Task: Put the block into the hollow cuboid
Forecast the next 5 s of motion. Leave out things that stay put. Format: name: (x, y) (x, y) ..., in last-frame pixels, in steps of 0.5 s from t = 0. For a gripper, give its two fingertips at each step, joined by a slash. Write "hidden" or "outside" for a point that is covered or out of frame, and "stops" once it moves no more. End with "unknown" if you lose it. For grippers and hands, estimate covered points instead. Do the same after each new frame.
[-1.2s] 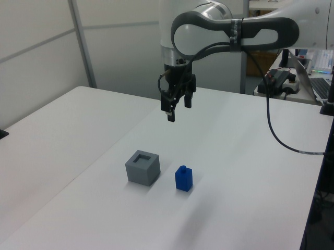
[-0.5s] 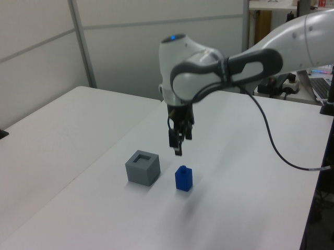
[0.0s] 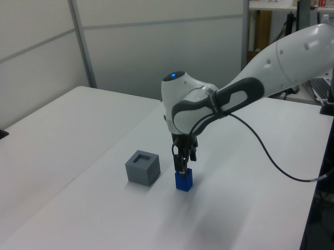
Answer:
blue block with knob: (184, 179) (184, 179) (177, 165) (163, 147) (150, 142) (143, 144) (142, 147) (144, 153) stops
gripper: (194, 161)/(185, 177) (191, 168)/(183, 182) (180, 163)/(174, 172) (166, 135)/(160, 141) (152, 135)/(144, 141) (148, 137)/(140, 143) (147, 140)/(140, 147) (147, 144)/(140, 152) (153, 147)/(144, 157) (161, 136)/(147, 150) (179, 119)/(164, 133)

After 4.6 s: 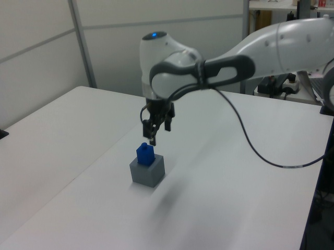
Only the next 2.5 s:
gripper: (167, 132)/(152, 145) (179, 119)/(164, 133) (183, 107)/(168, 120) (184, 107)/(170, 120) stops

